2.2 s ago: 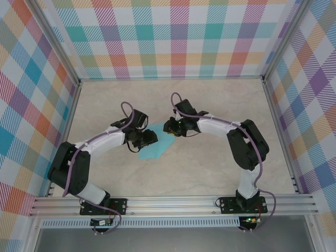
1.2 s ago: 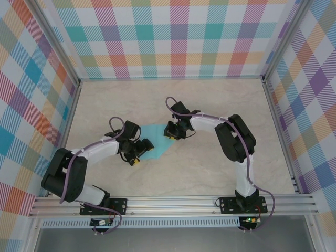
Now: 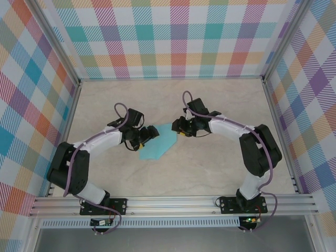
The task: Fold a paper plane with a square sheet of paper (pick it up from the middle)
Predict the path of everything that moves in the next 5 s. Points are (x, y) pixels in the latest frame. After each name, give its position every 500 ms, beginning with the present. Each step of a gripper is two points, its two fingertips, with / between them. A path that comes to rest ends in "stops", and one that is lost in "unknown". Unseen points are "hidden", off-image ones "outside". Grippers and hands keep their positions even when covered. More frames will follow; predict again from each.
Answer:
light blue paper sheet: (155, 140) (155, 140) (159, 139) (164, 138) (168, 139) (168, 142) (163, 146) (158, 149) (161, 149) stops
robot's left gripper: (144, 145)/(156, 136) (136, 158)/(150, 148) (143, 155)/(156, 147) (159, 141)/(169, 134) (163, 137)/(171, 131) (167, 135)/(170, 134) (159, 140)/(162, 139) (151, 146)/(153, 144) (151, 141)/(154, 140) (158, 141)/(160, 140) (157, 147)/(158, 146)
robot's right gripper: (172, 130)/(177, 132) (165, 137)/(170, 139) (166, 138)/(171, 140) (168, 139)/(173, 141) (178, 136)/(182, 137) (180, 134)/(183, 136) (176, 139)/(179, 140) (160, 157)/(160, 157) (165, 157)/(165, 157) (168, 149)/(175, 150) (171, 154)/(177, 155)

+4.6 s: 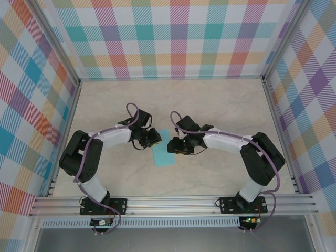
robot's right gripper: (169, 151)/(176, 152) (171, 154)/(177, 156) (171, 158)/(176, 159) (171, 159)/(176, 161) (168, 160)/(172, 161) (166, 158)/(171, 159) (167, 154)/(170, 155) (170, 158)/(171, 158) (165, 152)/(165, 152) (161, 153)/(161, 153) (159, 152)/(159, 152)

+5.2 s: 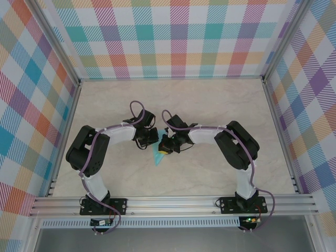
robot's left gripper: (155, 141)/(155, 141) (155, 141)/(155, 141) (155, 141)/(155, 141) (155, 141)/(155, 141) (155, 141)/(155, 141) (155, 141)/(155, 141) (142, 141)/(143, 140) (143, 146)/(144, 146) (153, 149)/(153, 149) stops

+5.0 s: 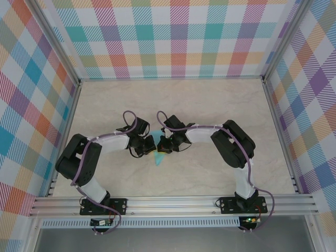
robot's left gripper: (154, 150)/(154, 150) (154, 150)/(154, 150) (154, 151)/(154, 151) (154, 151)/(154, 151) (154, 150)/(154, 150) (154, 147)/(154, 147) (155, 144)/(155, 144) (159, 151)/(159, 151) (160, 155)/(160, 155) (159, 156)/(159, 156) (155, 161)/(155, 161)
robot's right gripper: (158, 152)/(158, 152) (159, 151)/(159, 151) (166, 150)/(166, 150) (165, 146)/(165, 146) (177, 141)/(177, 141) (164, 145)/(164, 145) (165, 147)/(165, 147) stops

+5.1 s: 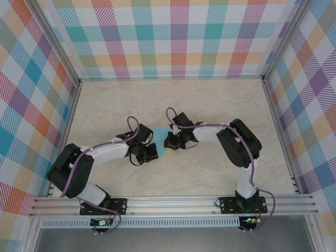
robot's left gripper: (156, 159)/(156, 159) (161, 157)/(161, 157) (159, 159)/(159, 159) (152, 166)/(152, 166) (156, 158)/(156, 158) (154, 159)/(154, 159) (154, 159)/(154, 159) (154, 160)/(154, 160) (154, 159)/(154, 159) (157, 146)/(160, 145) (155, 149)/(155, 149)
robot's right gripper: (165, 148)/(165, 148) (165, 148)/(165, 148) (165, 148)/(165, 148) (165, 148)/(165, 148) (165, 148)/(165, 148) (164, 148)/(164, 148) (159, 152)/(159, 152) (161, 152)/(161, 152) (178, 138)/(178, 138) (172, 137)/(178, 140) (168, 143)/(173, 146)

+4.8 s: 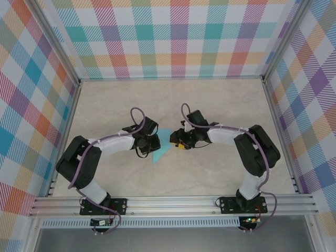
light blue paper sheet: (161, 142) (161, 142) (161, 142) (161, 142) (163, 138) (175, 131) (173, 136) stops
robot's left gripper: (157, 147)/(157, 147) (154, 149)/(154, 149) (154, 149)/(154, 149) (154, 149)/(154, 149) (151, 141)/(159, 138) (152, 131)/(164, 128) (153, 138)/(166, 136) (159, 139)/(170, 143) (163, 139)/(170, 144) (166, 141)/(169, 144) (168, 144)/(169, 144)
robot's right gripper: (170, 142)/(176, 145) (167, 143)/(172, 146) (166, 143)/(170, 145) (164, 146)/(168, 148) (168, 142)/(168, 142) (175, 130)/(175, 130) (172, 134)/(172, 134) (169, 132)/(169, 132) (170, 134)/(171, 134) (170, 134)/(172, 135) (172, 133)/(174, 135)

